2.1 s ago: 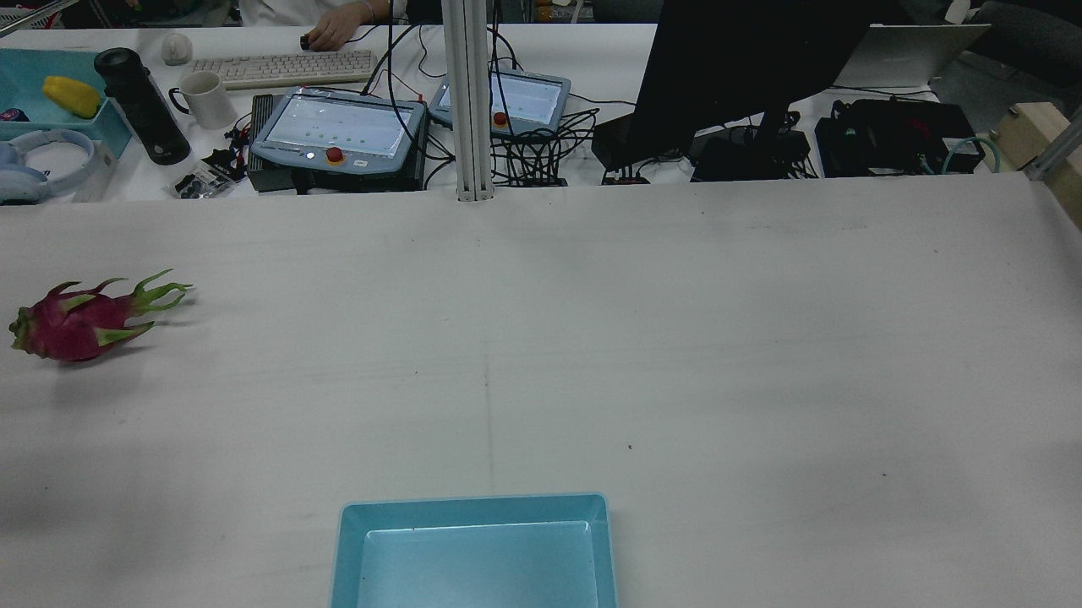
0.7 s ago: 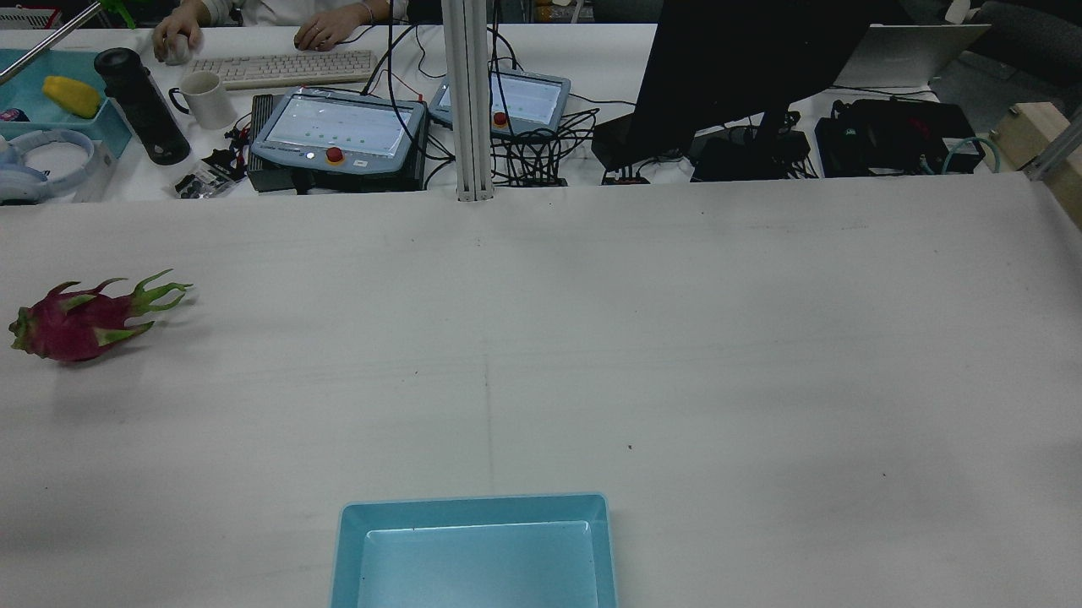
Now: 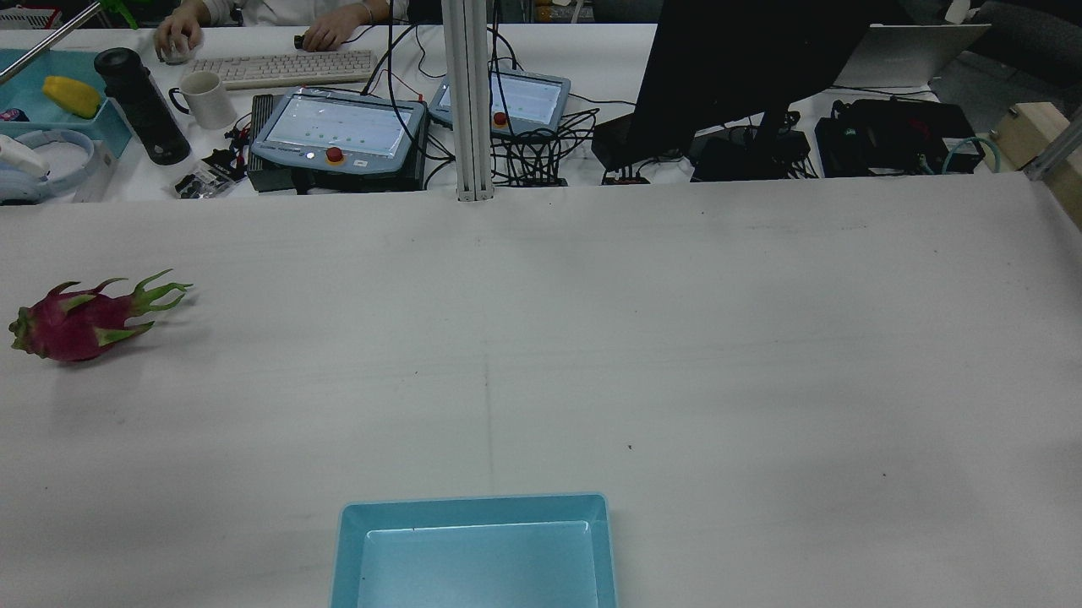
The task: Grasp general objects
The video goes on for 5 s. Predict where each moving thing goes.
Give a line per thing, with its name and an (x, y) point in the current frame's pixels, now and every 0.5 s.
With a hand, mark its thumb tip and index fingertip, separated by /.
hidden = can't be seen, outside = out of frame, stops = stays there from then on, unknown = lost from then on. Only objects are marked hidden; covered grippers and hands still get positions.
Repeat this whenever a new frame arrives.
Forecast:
white five-fingered robot hand: (47, 172)/(3, 115) (92, 244)/(72, 155) (136, 316)/(140, 195) (147, 339)/(144, 219) (150, 350)/(132, 239) (152, 360)/(120, 259) (145, 361)/(113, 260) (136, 361)/(107, 257) (126, 361)/(99, 256) (118, 357)/(89, 258) (117, 352)/(91, 257)
human hand on the right: (306, 39)/(308, 51) (305, 39)/(308, 51) (304, 39)/(308, 51) (304, 39)/(308, 51) (304, 39)/(308, 51) (304, 39)/(308, 51) (304, 39)/(308, 51) (304, 39)/(308, 51) (304, 38)/(308, 50) (307, 44)/(312, 57) (312, 53)/(314, 72)

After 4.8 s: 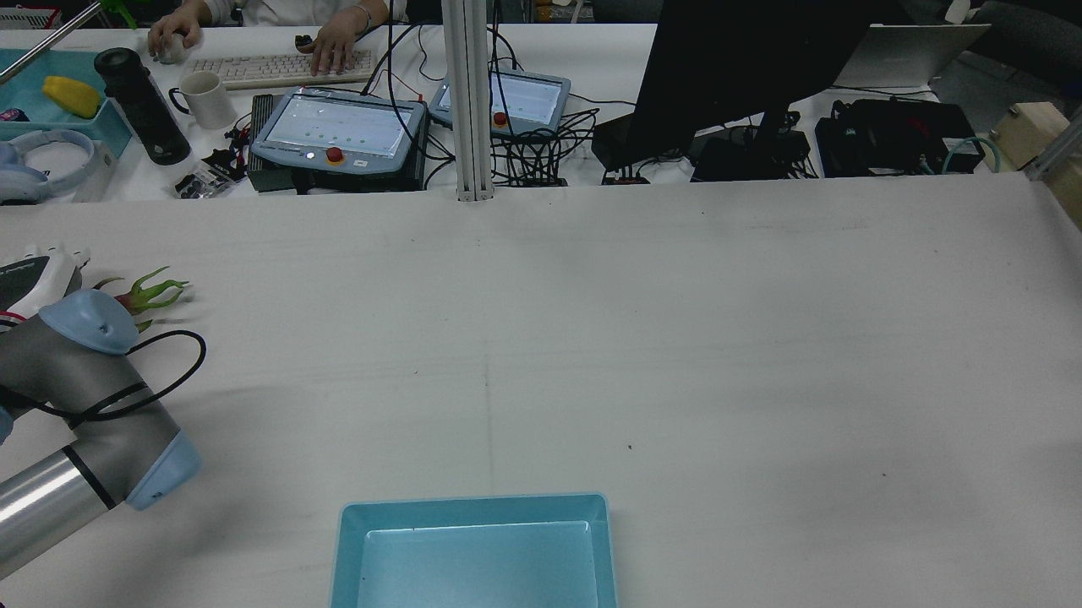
pink dragon fruit: (88, 319) (88, 319) (87, 318) (86, 317) (85, 306) (105, 227) (156, 160) (258, 141) (387, 226) (512, 371) (534, 413)
white five-fingered robot hand: (118, 355)/(88, 257) (115, 348)/(95, 259) (107, 345)/(88, 271) (102, 341)/(81, 284) (108, 327)/(77, 274) (152, 231)/(102, 177) (207, 155)/(160, 95) (291, 154)/(275, 63) (411, 279)/(424, 144) (520, 459)/(567, 308) (508, 533)/(600, 320)
human hand on the right: (313, 54)/(314, 73) (311, 52)/(313, 71) (304, 43)/(306, 57) (297, 37)/(301, 47) (291, 29)/(298, 47) (292, 30)/(299, 47) (293, 32)/(300, 47) stops

